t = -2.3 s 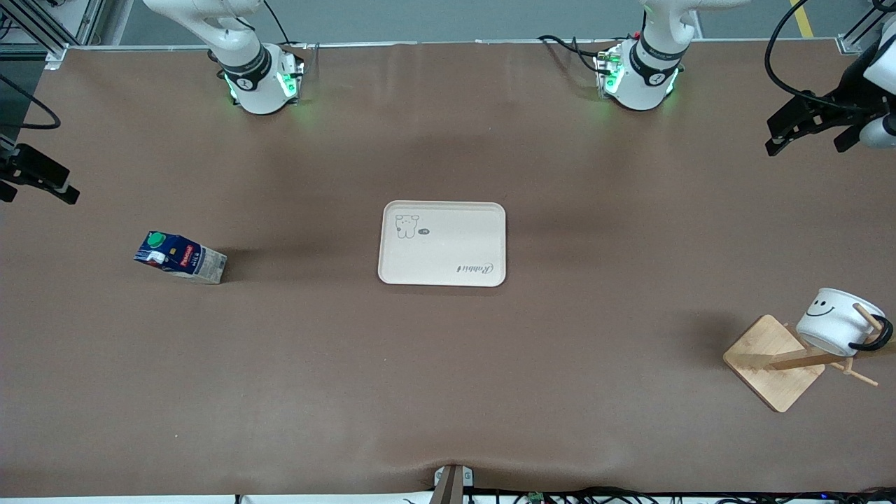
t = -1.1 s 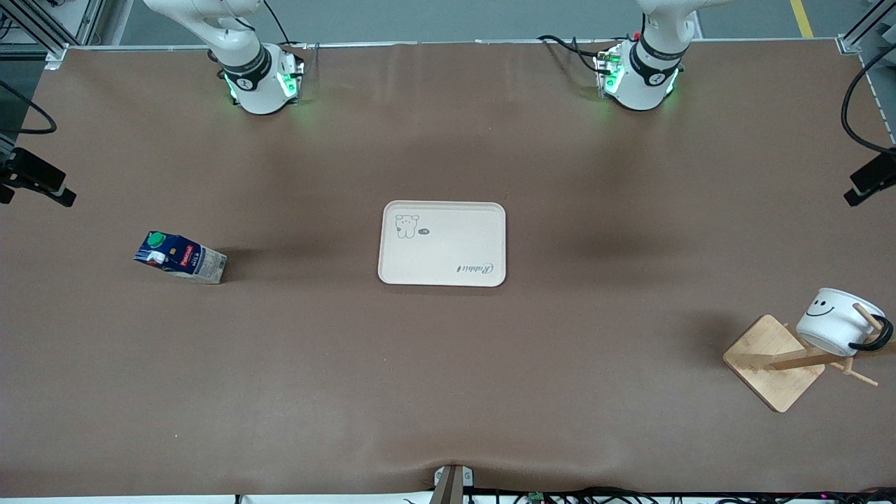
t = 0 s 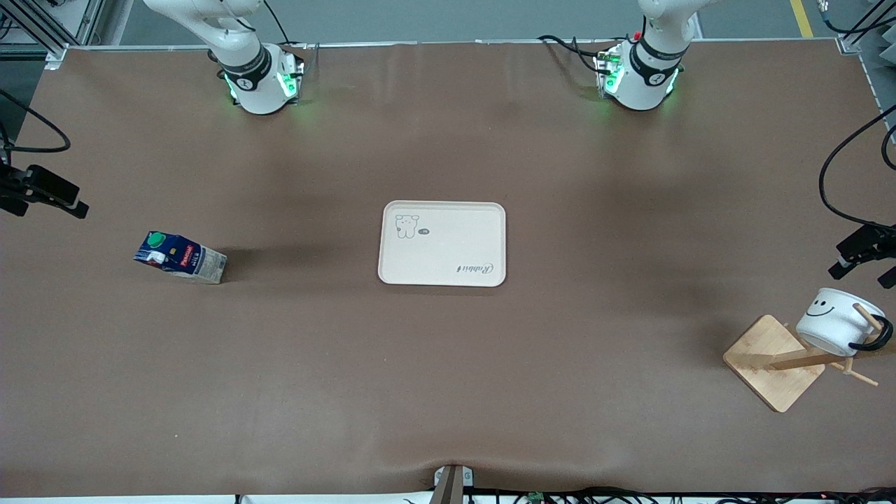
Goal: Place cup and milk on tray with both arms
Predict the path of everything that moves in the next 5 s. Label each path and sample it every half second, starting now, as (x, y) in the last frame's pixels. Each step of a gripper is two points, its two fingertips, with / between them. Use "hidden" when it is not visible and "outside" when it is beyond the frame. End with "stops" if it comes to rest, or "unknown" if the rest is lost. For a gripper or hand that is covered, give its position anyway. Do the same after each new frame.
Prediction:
white smiley cup: (840, 322) (840, 322) (840, 322) (842, 324) (838, 324) (824, 313) (792, 296) (730, 281) (632, 268) (544, 257) hidden
robot's left gripper: (835, 276)/(881, 284) (829, 296)/(865, 304) (818, 305)/(843, 312) (822, 311)/(827, 312) (819, 312)/(822, 313) (808, 300)/(812, 301) (776, 281)/(780, 281) (717, 266)/(721, 267) (609, 251)/(612, 250) (519, 246)/(522, 245) (478, 236)/(481, 235)
robot's right gripper: (27, 211)/(83, 213) (33, 218)/(88, 220) (43, 228)/(97, 230) (48, 241)/(101, 243) (57, 255)/(108, 258) (74, 257)/(122, 260) (90, 254)/(136, 259) (94, 255)/(138, 262) (100, 253)/(142, 262) (117, 259)/(156, 269) (137, 244)/(174, 253)

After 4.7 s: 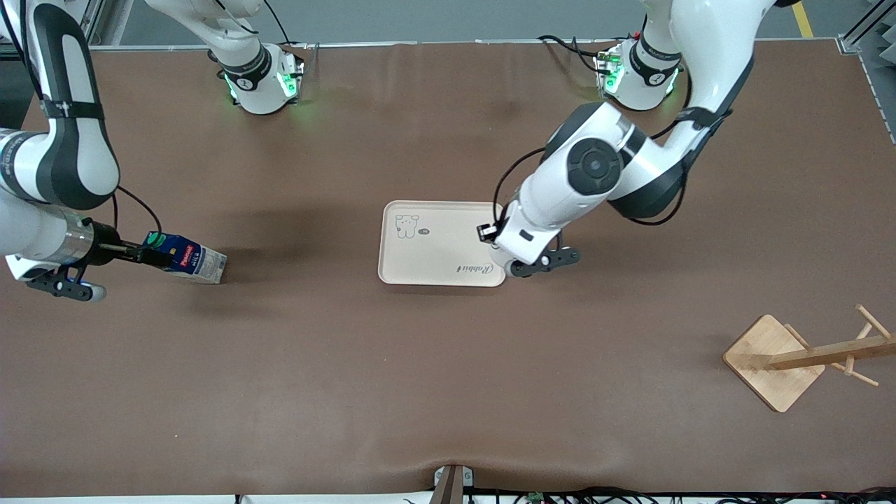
blue milk carton: (182, 258) (182, 258) (183, 258) (163, 264) (186, 263) (242, 256) (335, 241) (395, 232) (401, 231) stops
white smiley cup: (512, 252) hidden hidden hidden hidden hidden hidden (486, 224) stops
robot's left gripper: (494, 239)/(497, 238) (469, 233)/(472, 232) (466, 228)/(469, 227) (458, 219)/(461, 218) (462, 220)/(465, 219) (459, 227)/(480, 225) (465, 242)/(504, 235) (577, 263)/(624, 247) (692, 274)/(746, 260) (736, 254)/(795, 242) (734, 252)/(793, 240)
robot's right gripper: (130, 251)/(168, 260) (140, 243)/(176, 252) (150, 246)/(173, 250) (125, 252)/(149, 255) (146, 251)/(169, 252) (202, 245)/(226, 244) (307, 225)/(331, 226) (379, 210)/(402, 213) (385, 213)/(406, 216) (372, 213)/(409, 217) (368, 205)/(411, 211)

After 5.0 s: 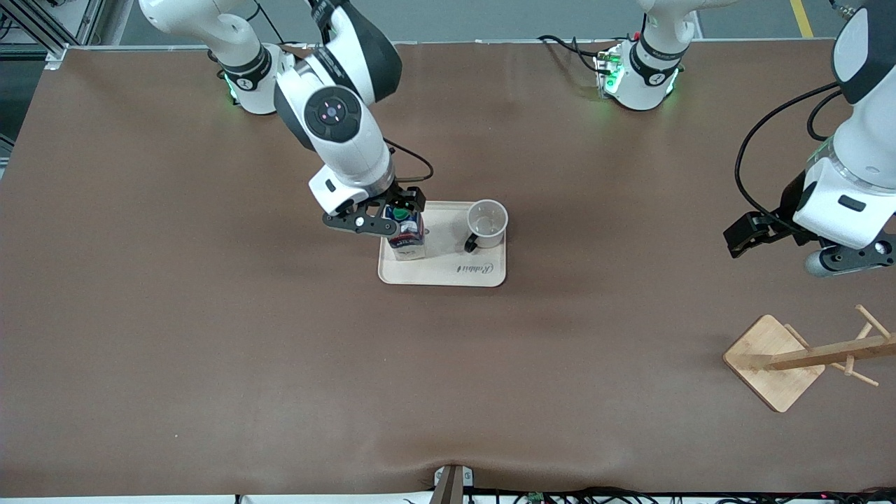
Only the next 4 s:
robot's left gripper: (734, 252)/(793, 240) (732, 251)/(792, 239) (743, 230)/(805, 220) (755, 194)/(816, 185) (749, 167)/(810, 161) (761, 162)/(823, 158) stops
robot's right gripper: (368, 205)/(411, 211) (341, 202)/(387, 213) (229, 201)/(277, 214) (118, 219)/(170, 222) (53, 212)/(106, 205) (12, 192)/(66, 194) (42, 178)/(93, 187) (30, 168)/(86, 179) (25, 166)/(81, 178)

